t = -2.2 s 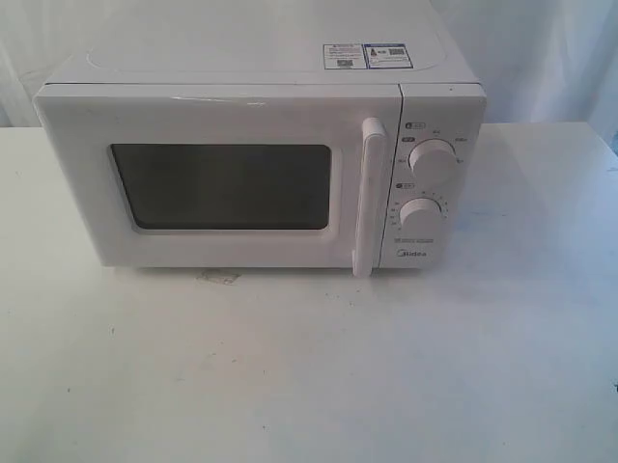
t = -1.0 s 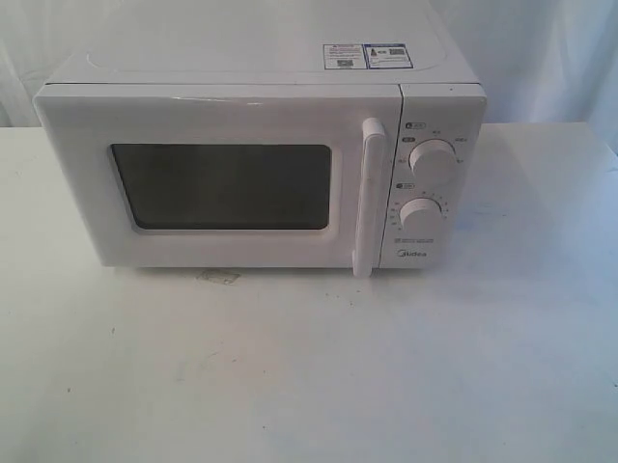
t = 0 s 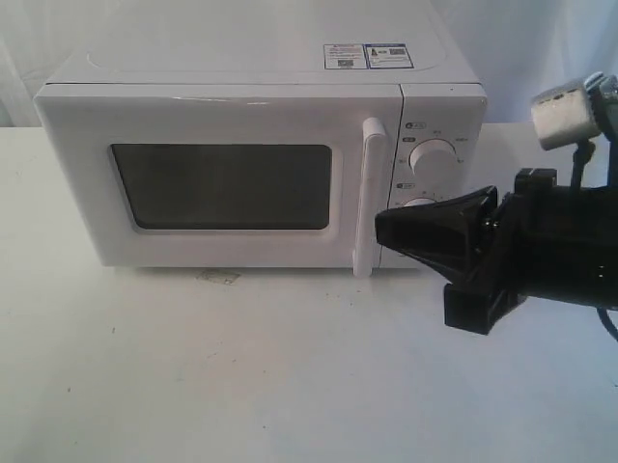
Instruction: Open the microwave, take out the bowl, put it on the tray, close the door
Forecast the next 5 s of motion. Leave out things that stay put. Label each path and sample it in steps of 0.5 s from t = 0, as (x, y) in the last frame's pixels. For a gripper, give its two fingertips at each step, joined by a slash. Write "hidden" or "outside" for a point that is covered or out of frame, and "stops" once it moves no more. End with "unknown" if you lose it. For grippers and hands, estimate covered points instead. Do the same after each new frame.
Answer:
right gripper: (377, 231)/(378, 222) (382, 199)/(390, 183) (388, 166)/(403, 145) (372, 178)/(395, 153) (356, 190)/(387, 161) (344, 197)/(379, 165) (339, 193)/(374, 164) (339, 189)/(374, 162) stops

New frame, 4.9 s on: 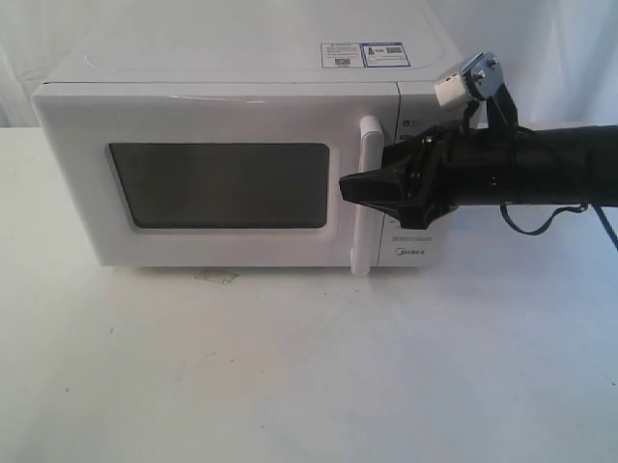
white microwave door: (223, 178) (223, 178) (222, 178) (222, 178) (220, 178) (219, 180) (218, 186) (218, 189) (217, 196) (207, 214) (187, 240)
right gripper: (341, 187)/(374, 161) (340, 182)/(370, 161) (339, 178)/(366, 162) (337, 180)/(363, 163) (335, 180)/(361, 163) (335, 177)/(356, 163) (334, 184)/(349, 170) (333, 188)/(346, 174) (328, 216)/(346, 189) (332, 223)/(341, 202) (299, 193)/(297, 183)

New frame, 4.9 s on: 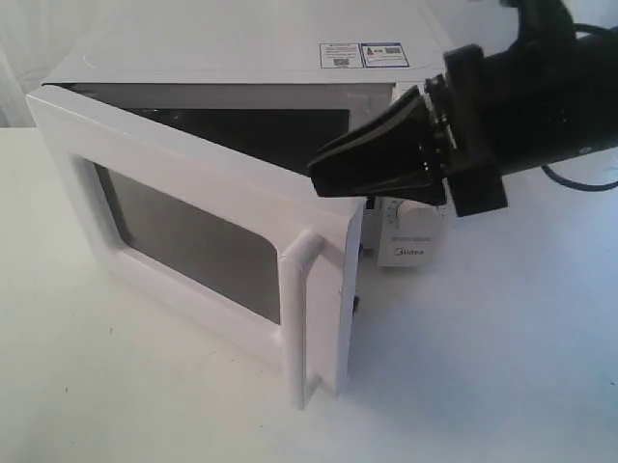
white microwave door: (195, 236) (155, 256) (116, 276) (61, 290) (48, 287) stops
right gripper: (312, 179)/(310, 169) (247, 248)/(246, 237) (182, 316)/(182, 306) (120, 365)/(121, 356) (125, 323)/(127, 314) (155, 293)/(158, 286) (167, 367)/(170, 360) (181, 360)/(184, 347) (176, 272)/(179, 241) (174, 231)/(175, 200) (175, 208)/(175, 177)

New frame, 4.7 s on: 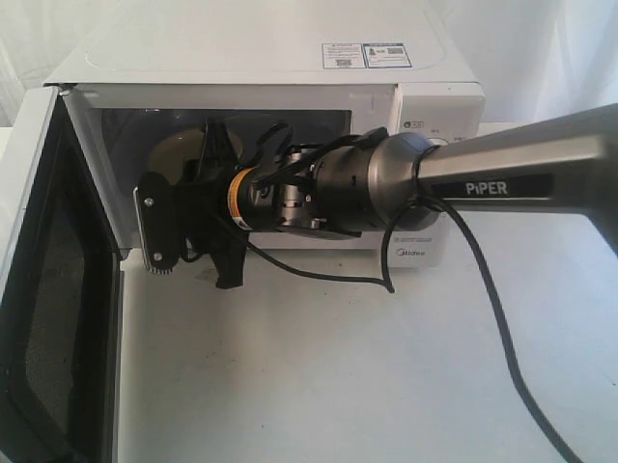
beige bowl: (194, 161) (194, 161) (194, 161) (194, 161) (195, 158) (203, 150) (199, 151) (204, 182) (269, 235) (411, 295) (492, 308)
right gripper: (174, 214)/(174, 183) (176, 204)/(176, 172) (179, 195)/(179, 165) (183, 186)/(183, 161) (186, 179)/(186, 163) (189, 176)/(189, 168) (171, 181)/(171, 173) (169, 216)/(169, 208) (225, 270)/(226, 262) (357, 319)/(359, 312) (436, 320)/(438, 313)

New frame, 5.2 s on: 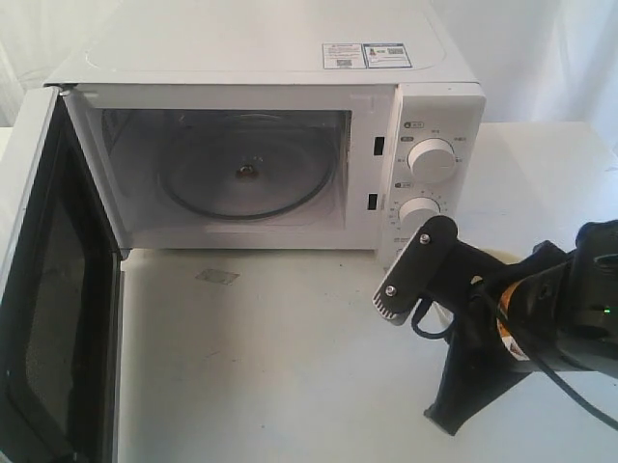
white microwave door: (48, 287) (48, 287) (48, 287) (48, 287) (48, 287) (48, 287) (48, 287) (48, 287) (48, 287) (48, 287) (95, 284)
beige bowl: (492, 302) (484, 331) (495, 341) (502, 346) stops
right gripper: (435, 313)/(437, 306) (426, 343)/(429, 336) (435, 361)/(440, 347) (430, 382)/(453, 344) (404, 357)/(422, 328) (368, 348)/(377, 334) (355, 367)/(359, 357) (396, 377)/(401, 367) stops

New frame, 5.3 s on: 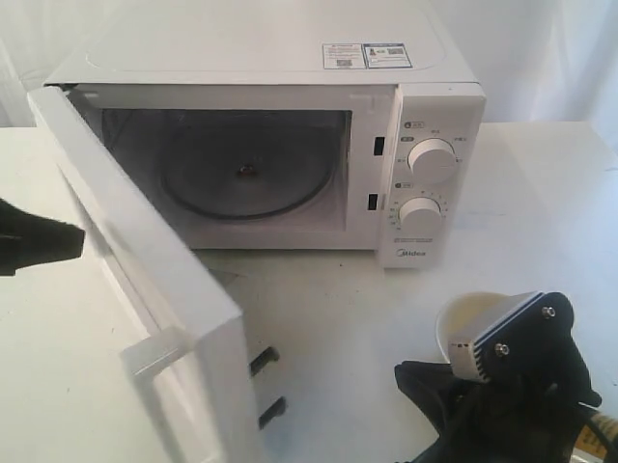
white microwave door: (154, 280) (218, 210) (224, 190) (225, 187) (225, 188) (225, 188) (225, 188) (225, 188) (225, 185) (225, 181) (224, 179)
left gripper: (82, 246)/(83, 236) (142, 152)/(142, 145) (189, 137)/(189, 129) (199, 155)/(199, 147) (173, 187)/(175, 177) (135, 235)/(137, 224) (119, 282)/(121, 271) (117, 308)/(119, 297) stops
right gripper: (396, 375)/(401, 366) (431, 354)/(435, 340) (431, 366)/(435, 352) (423, 381)/(428, 368) (316, 394)/(321, 379) (235, 318)/(241, 307) (291, 193)/(298, 189) (307, 168)/(315, 166) (306, 151)/(315, 149) (304, 148)/(313, 146) (301, 147)/(311, 145)

